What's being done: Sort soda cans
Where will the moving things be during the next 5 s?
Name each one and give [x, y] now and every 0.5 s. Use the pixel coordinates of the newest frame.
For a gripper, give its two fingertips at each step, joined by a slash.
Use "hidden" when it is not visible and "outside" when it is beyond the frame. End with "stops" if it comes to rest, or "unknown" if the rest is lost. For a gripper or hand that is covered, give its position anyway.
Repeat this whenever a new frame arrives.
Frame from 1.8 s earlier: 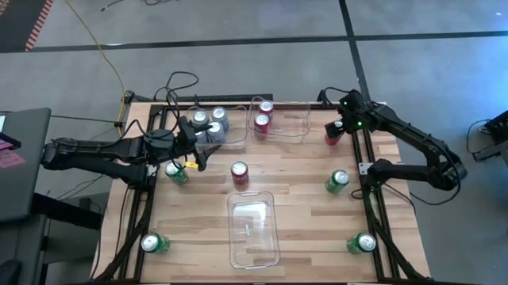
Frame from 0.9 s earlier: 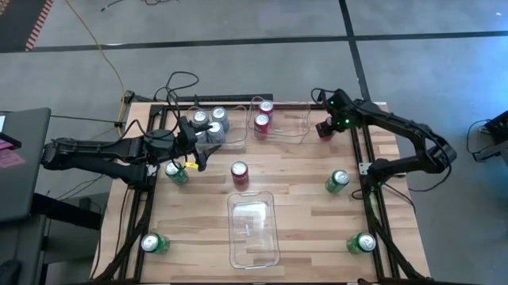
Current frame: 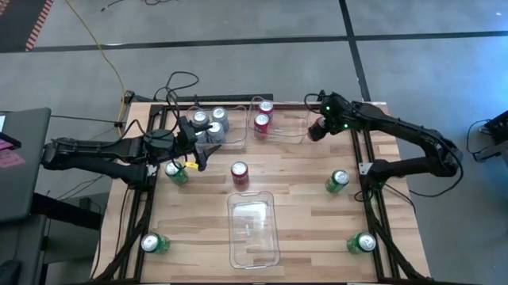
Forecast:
red soda can: [317, 129] [307, 122] [296, 114] [284, 113] [275, 113] stops
robot's left gripper: [213, 126]/[221, 144] [213, 126]/[221, 144] [215, 127]/[223, 144] [215, 128]/[223, 146] [214, 126]/[223, 144] [214, 126]/[223, 144] [214, 126]/[223, 144] [214, 126]/[222, 144] [214, 126]/[222, 144] [214, 138]/[219, 157] [220, 150]/[222, 169]
robot's right gripper: [312, 132]/[324, 127] [307, 124]/[320, 118] [291, 116]/[304, 110] [277, 115]/[288, 107] [273, 119]/[283, 111] [271, 119]/[282, 111] [270, 120]/[283, 110] [271, 113]/[286, 102] [264, 121]/[278, 107] [246, 164]/[252, 144] [237, 171]/[241, 152]

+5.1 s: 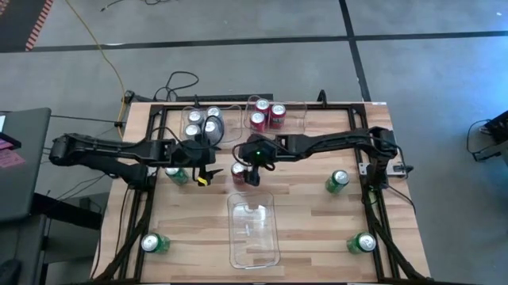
red soda can: [240, 173] [240, 173] [241, 172] [244, 167] [254, 160] [265, 151] [274, 140] [271, 129] [269, 122] [273, 122] [273, 123]
robot's left gripper: [222, 150]/[223, 169] [223, 147]/[225, 165] [223, 146]/[225, 165] [220, 141]/[224, 160] stops
robot's right gripper: [237, 174]/[240, 154] [236, 177]/[240, 158] [236, 176]/[240, 160] [239, 170]/[242, 157] [248, 164]/[251, 150] [269, 153]/[274, 139] [271, 144]/[278, 130] [266, 131]/[273, 119] [266, 124]/[274, 113] [269, 124]/[278, 115] [268, 126]/[278, 116]

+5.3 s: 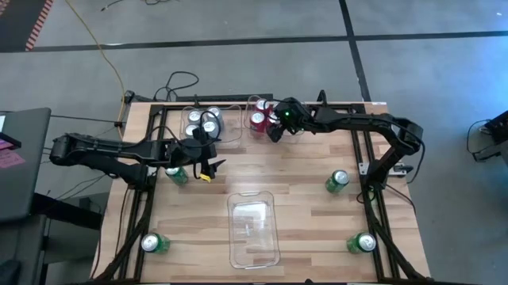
green soda can: [177, 173] [177, 173] [177, 173] [177, 173] [177, 173] [177, 173] [177, 173] hidden hidden hidden [198, 166]
robot's left gripper: [221, 141]/[226, 159] [221, 141]/[226, 159] [222, 140]/[226, 159] [222, 140]/[226, 159] [222, 138]/[227, 157] [203, 152]/[209, 171] [170, 154]/[183, 166] [163, 160]/[178, 171] [167, 165]/[180, 177] [177, 164]/[189, 174] [188, 158]/[198, 169]
robot's right gripper: [268, 125]/[278, 115] [270, 128]/[281, 119] [269, 129]/[280, 120] [268, 124]/[281, 114] [284, 138]/[296, 125] [285, 153]/[296, 135] [286, 146]/[298, 129] stops

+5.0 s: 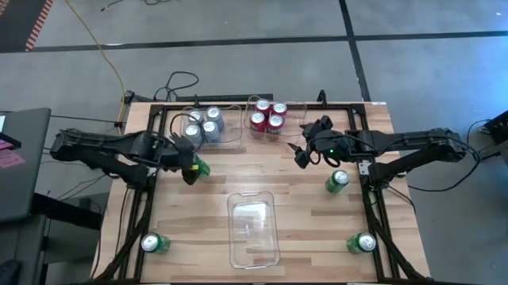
green soda can: [198, 166] [218, 184] [238, 202] [243, 208] stops
robot's left gripper: [188, 158]/[198, 169] [212, 163]/[220, 178] [236, 185]/[240, 203] [240, 195]/[242, 213] [242, 198]/[243, 215] [242, 197]/[244, 214] [240, 192]/[241, 215] [230, 184]/[236, 208] [212, 209]/[221, 234] [251, 232]/[254, 264] [213, 238]/[219, 268]
robot's right gripper: [288, 144]/[300, 127] [288, 144]/[301, 127] [290, 145]/[302, 128] [291, 146]/[303, 129] [291, 146]/[304, 129] [292, 146]/[304, 130] [295, 149]/[308, 133] [293, 148]/[306, 132] [290, 154]/[302, 137] [286, 156]/[297, 138] [286, 152]/[298, 135]

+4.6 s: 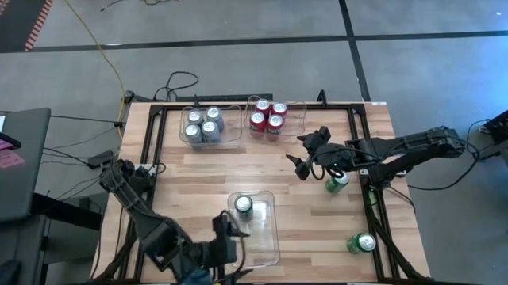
robot's left gripper: [249, 236]/[251, 269] [202, 232]/[211, 259] [189, 232]/[201, 255] [178, 233]/[195, 251] [180, 231]/[195, 250] [173, 238]/[189, 257] [209, 243]/[218, 267] [179, 224]/[191, 246] [183, 188]/[193, 211] [195, 155]/[189, 189] [192, 125]/[195, 165]

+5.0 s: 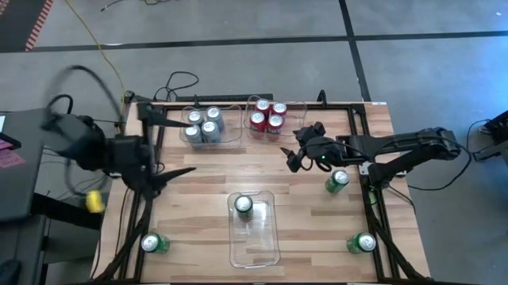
green soda can: [156, 243] [156, 243] [156, 243] [155, 243] [154, 244] [152, 244] [152, 245] [152, 247] [151, 249] [149, 252] hidden
robot's left gripper: [192, 125]/[195, 165] [188, 133]/[190, 161] [173, 140]/[176, 162] [179, 195]/[180, 211] [164, 228]/[168, 244] [153, 236]/[160, 251] [144, 236]/[151, 252] [146, 231]/[152, 248] [146, 239]/[151, 257] [144, 244]/[148, 263] [142, 246]/[144, 263]

